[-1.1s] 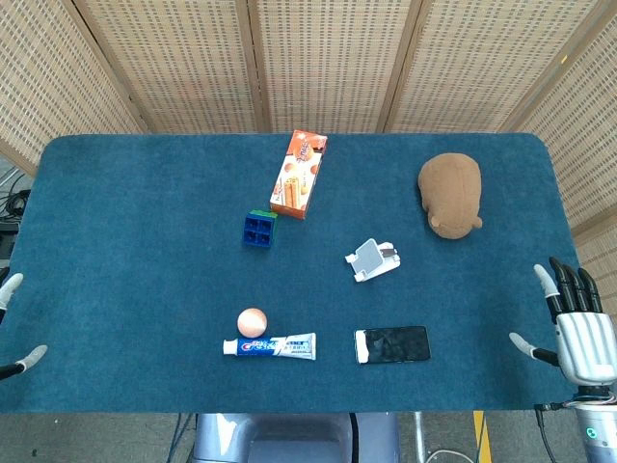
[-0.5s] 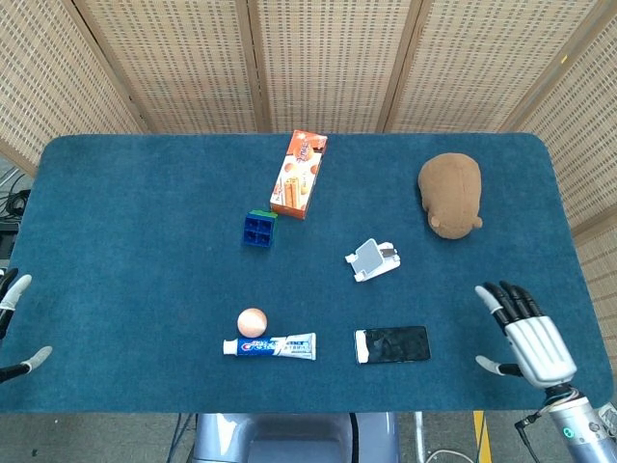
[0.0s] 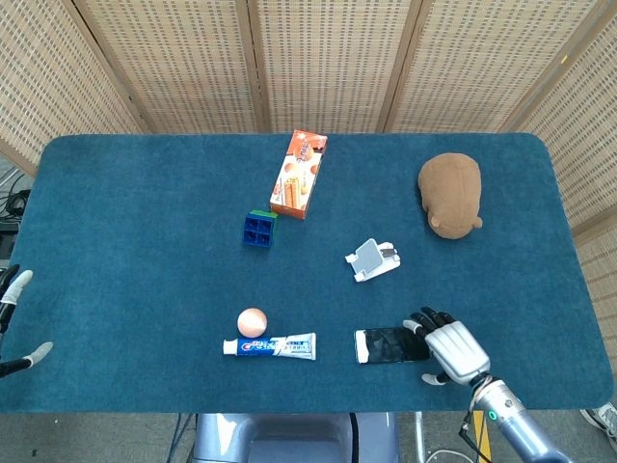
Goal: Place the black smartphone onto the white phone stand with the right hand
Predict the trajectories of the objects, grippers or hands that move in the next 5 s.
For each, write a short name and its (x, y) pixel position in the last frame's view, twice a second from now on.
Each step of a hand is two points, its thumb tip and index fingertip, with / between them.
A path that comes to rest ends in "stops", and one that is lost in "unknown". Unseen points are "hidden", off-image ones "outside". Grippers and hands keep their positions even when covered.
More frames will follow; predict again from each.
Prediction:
black smartphone: (392, 344) (392, 344) (392, 344) (392, 344) (389, 348) (388, 317) (382, 270) (375, 252) (382, 246) (386, 245) (380, 250)
right robot hand: (423, 376)/(404, 322) (410, 367)/(392, 321) (407, 366)/(389, 322) (404, 365)/(389, 323) (402, 367)/(387, 326) (405, 334)/(384, 295) (388, 289)/(367, 256) (388, 271)/(351, 241) (403, 261)/(358, 230) (405, 259)/(363, 227) (399, 263)/(356, 233)

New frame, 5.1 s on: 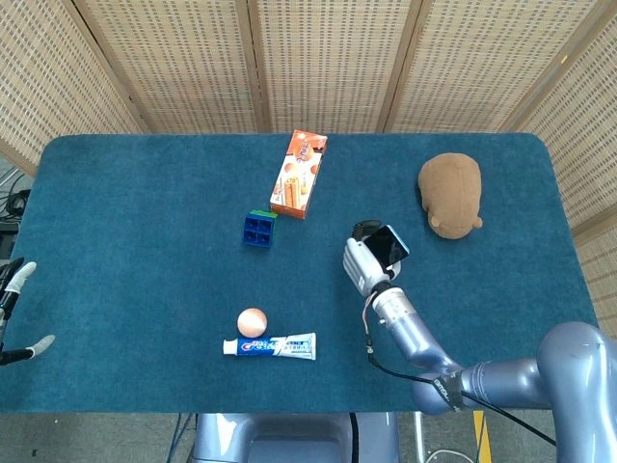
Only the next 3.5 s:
right robot hand: (398, 263)/(355, 234) (395, 264)/(351, 237) (394, 266)/(352, 240) (397, 264)/(362, 239) (401, 263)/(367, 237) stops

